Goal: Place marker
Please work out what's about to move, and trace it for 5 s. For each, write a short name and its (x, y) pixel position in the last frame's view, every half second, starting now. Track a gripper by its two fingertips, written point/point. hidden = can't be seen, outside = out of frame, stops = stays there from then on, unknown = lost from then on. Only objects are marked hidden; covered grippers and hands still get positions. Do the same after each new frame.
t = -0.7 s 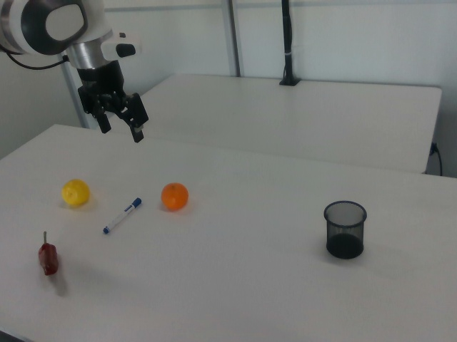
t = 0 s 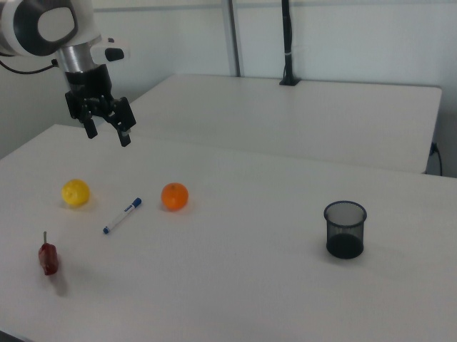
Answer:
blue and white marker: (123, 216) (123, 216) (123, 216) (123, 216) (123, 216) (123, 216) (123, 214) (126, 207) (128, 201) (122, 181) (113, 155)
gripper: (127, 146)/(97, 138) (129, 159)/(99, 152) (144, 181)/(116, 174) (144, 195)/(116, 190) (149, 206)/(124, 198) (147, 211)/(124, 202) (140, 216)/(121, 209) (133, 216)/(128, 214) (135, 207)/(131, 206) (131, 176)/(126, 175) (122, 152)/(117, 150)

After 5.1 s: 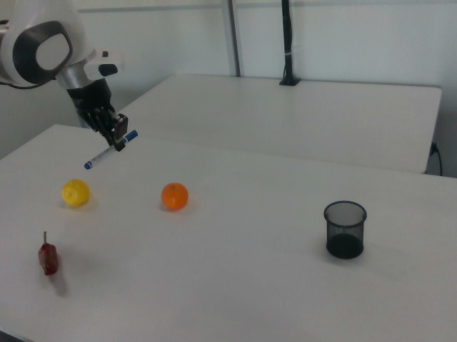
blue and white marker: (111, 150) (169, 145) (227, 141) (318, 160) (348, 178) (360, 188) (359, 197) (356, 206) (353, 216) (350, 224) (350, 226)
gripper: (122, 150)/(118, 148) (159, 145)/(154, 143) (241, 139)/(236, 136) (329, 157)/(324, 154) (360, 179)/(355, 176) (369, 186)/(364, 183) (370, 192)/(365, 189) (376, 196)/(357, 185) (381, 186)/(351, 169) (361, 166)/(331, 147) (243, 158)/(216, 139)

